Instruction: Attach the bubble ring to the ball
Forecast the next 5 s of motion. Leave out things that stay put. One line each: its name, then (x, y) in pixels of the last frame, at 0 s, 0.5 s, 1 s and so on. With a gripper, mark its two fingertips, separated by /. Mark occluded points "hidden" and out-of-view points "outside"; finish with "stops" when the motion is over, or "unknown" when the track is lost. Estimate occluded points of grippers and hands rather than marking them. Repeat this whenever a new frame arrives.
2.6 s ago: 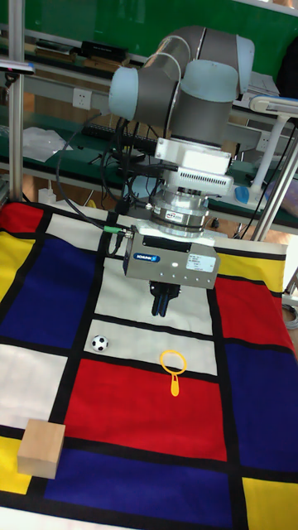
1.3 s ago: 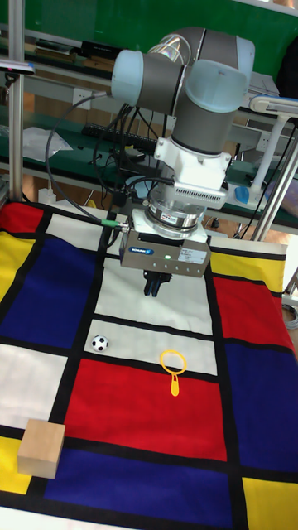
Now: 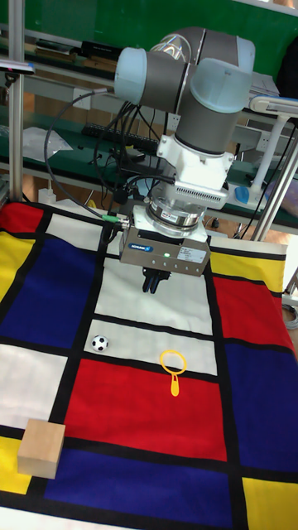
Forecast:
black two-finger gripper: (145, 292)/(153, 293) (147, 295)/(154, 296) (148, 299)/(156, 300) (150, 301)/(157, 303) (151, 299)/(158, 300) (152, 296)/(159, 297) (156, 296)/(164, 297) (160, 297)/(168, 297) (164, 333)/(171, 333) (168, 369)/(175, 370) (170, 391)/(177, 392)

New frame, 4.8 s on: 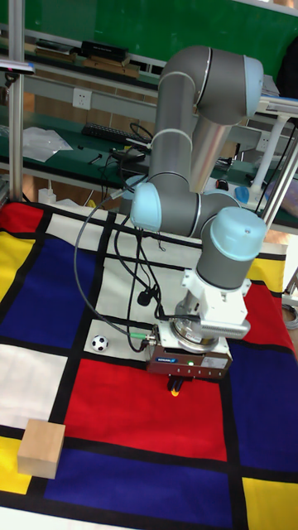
yellow bubble ring: (174, 371) (174, 371) (174, 371) (173, 371) (173, 371) (173, 371) (173, 371) (173, 371) (173, 371) (173, 369) (170, 362)
black two-finger gripper: (170, 391)/(177, 392) (169, 390)/(178, 391) (168, 388)/(180, 390) (167, 387)/(180, 390) (166, 386)/(180, 389) (167, 385)/(180, 388) (167, 383)/(180, 386) (168, 383)/(180, 386) (168, 384)/(179, 387) (167, 384)/(178, 386) (165, 377)/(175, 379)

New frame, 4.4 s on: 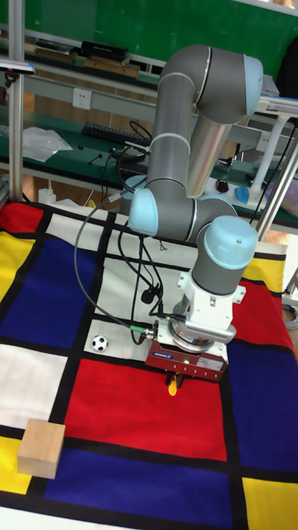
yellow bubble ring: (173, 371) (171, 363) (168, 356) (165, 348) (137, 339) (119, 335) (111, 340) (103, 346) (103, 346) stops
black two-finger gripper: (168, 385)/(178, 388) (165, 378)/(176, 380) (163, 371)/(173, 373) (160, 364)/(171, 365) (134, 355)/(145, 355) (117, 351)/(128, 350) (110, 356)/(121, 355) (103, 362)/(114, 360) stops

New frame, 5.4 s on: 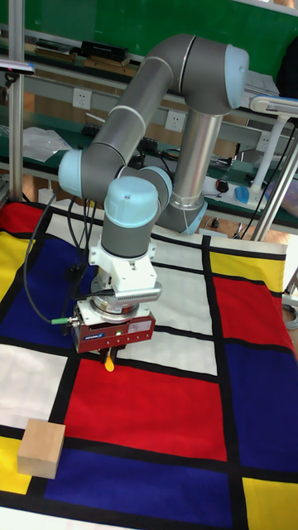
black two-finger gripper: (102, 364)/(113, 362) (102, 365)/(113, 363) (102, 366)/(112, 364) (102, 367)/(112, 365) (102, 368)/(112, 366) (102, 368)/(113, 366) (102, 367)/(113, 365) (101, 366)/(114, 364) (101, 365)/(115, 364) (102, 364)/(116, 363) (107, 362)/(120, 360)

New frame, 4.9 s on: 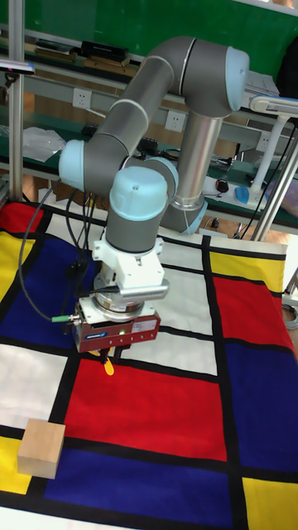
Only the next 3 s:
black two-finger gripper: (103, 364)/(116, 362) (125, 354)/(134, 354) (131, 345)/(138, 345) (126, 335)/(133, 336) (121, 325)/(127, 326) (120, 323)/(127, 323) (121, 322)/(127, 322)

